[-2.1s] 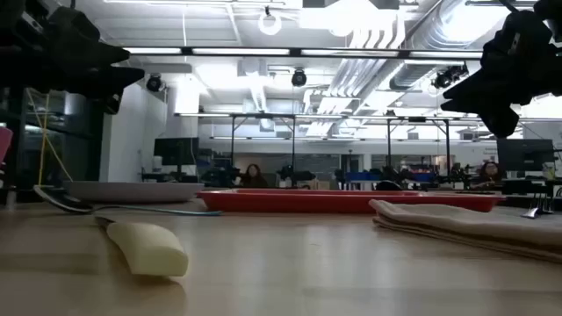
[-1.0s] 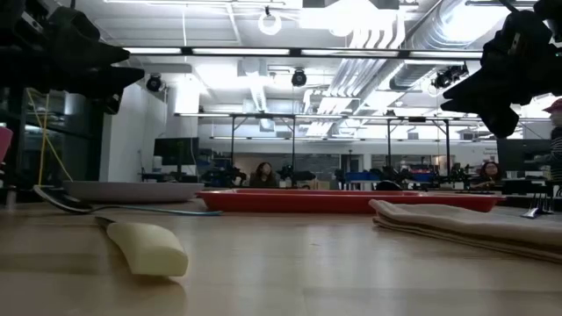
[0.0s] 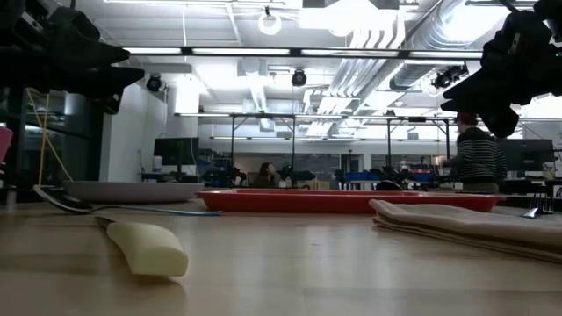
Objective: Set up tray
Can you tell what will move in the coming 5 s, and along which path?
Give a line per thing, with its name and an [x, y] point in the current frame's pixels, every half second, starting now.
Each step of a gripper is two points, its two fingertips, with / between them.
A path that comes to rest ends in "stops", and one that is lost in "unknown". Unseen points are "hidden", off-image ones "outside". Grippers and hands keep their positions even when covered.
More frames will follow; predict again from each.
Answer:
robot's right gripper: [443, 99]/[442, 106] [443, 99]/[442, 106] [443, 99]/[442, 106] [442, 99]/[442, 106] [442, 99]/[442, 107] [437, 98]/[438, 105] [440, 50]/[437, 59] [459, 33]/[456, 42] [527, 2]/[518, 15] outside outside

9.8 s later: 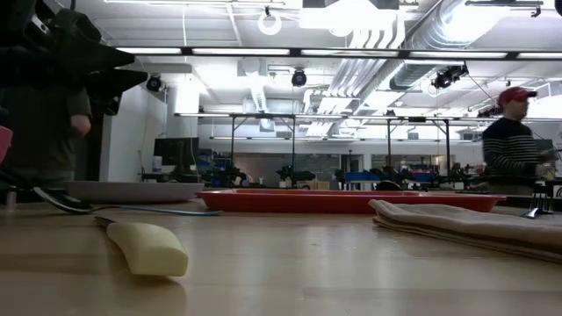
pink mug: hidden hidden hidden [525, 30] [494, 37] [423, 60] [338, 66] [296, 65] [292, 64] [297, 64] [306, 65]
robot's left gripper: [144, 77]/[129, 58] [144, 77]/[128, 57] [144, 77]/[129, 57] [144, 77]/[129, 58] [144, 77]/[129, 57] [144, 74]/[129, 54] [149, 58]/[136, 38] [150, 45]/[142, 21] [163, 49]/[158, 25] [217, 48]/[220, 31] [251, 54]/[255, 42]
robot's right gripper: outside outside outside [558, 46]/[558, 46] [493, 61]/[493, 61] [414, 86]/[414, 86] [336, 80]/[336, 80] [297, 72]/[297, 72] [293, 72]/[293, 72] [299, 73]/[299, 73] [306, 74]/[306, 74]

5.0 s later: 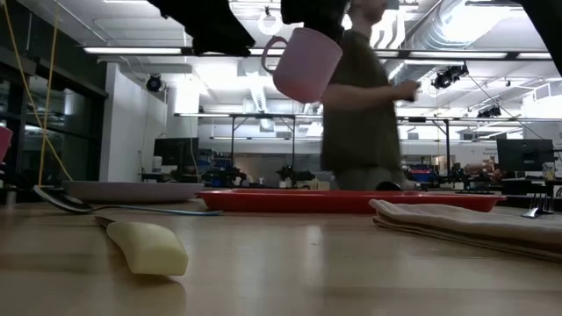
pink mug: [306, 65] [301, 60] [297, 57] [289, 51] [289, 50] [289, 47] [287, 47] [276, 47] [267, 52] [246, 46] [238, 44]
robot's left gripper: [251, 54]/[255, 42] [259, 52]/[264, 40] [260, 50]/[265, 39] [258, 52]/[264, 42] [260, 49]/[264, 39] [262, 45]/[263, 42] [261, 47]/[262, 44] [257, 54]/[258, 51] [251, 62]/[252, 60] [249, 65]/[250, 64] [247, 67]/[248, 66]
robot's right gripper: [306, 74]/[306, 74] [300, 69]/[300, 69] [297, 67]/[297, 67] [290, 62]/[290, 62] [290, 61]/[290, 61] [291, 61]/[291, 61] [291, 61]/[291, 62] [288, 58]/[288, 61] [284, 48]/[284, 52] [286, 46]/[286, 49] [294, 49]/[294, 52]

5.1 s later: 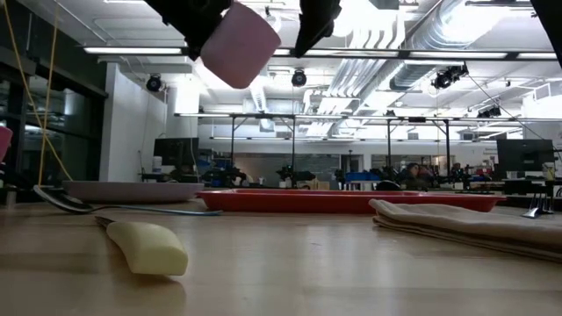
pink mug: [240, 45] [249, 52] [253, 63] [255, 75] [248, 83] [253, 98] [258, 114] [259, 124] [260, 128] [262, 131] [267, 137]
robot's left gripper: [248, 66]/[248, 66] [245, 68]/[246, 68] [252, 74]/[254, 73] [257, 89]/[258, 88] [243, 97]/[245, 96] [251, 114]/[252, 113] [254, 131]/[255, 130] [253, 138]/[254, 137] [252, 140]/[254, 139] [255, 142]/[256, 141] [259, 154]/[260, 153]
robot's right gripper: [298, 52]/[298, 54] [335, 62]/[334, 65] [350, 64]/[349, 67] [349, 65]/[349, 68] [343, 64]/[344, 67] [333, 62]/[334, 65] [334, 62]/[335, 65] [334, 63]/[335, 66] [330, 63]/[331, 66] stops

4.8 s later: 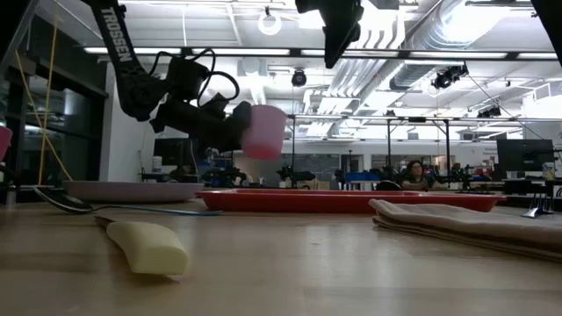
pink mug: [263, 133] [273, 145] [268, 157] [264, 169] [262, 173] [260, 176] [260, 176] [260, 176] [266, 176] stops
robot's left gripper: [254, 146]/[256, 144] [261, 157]/[263, 155] [253, 164]/[257, 162] [248, 170]/[252, 169] [247, 175]/[250, 174] [244, 177]/[249, 176] [244, 177]/[249, 176] [243, 177]/[248, 176] [246, 176]/[255, 174] [244, 178]/[259, 175] [240, 176]/[255, 174]

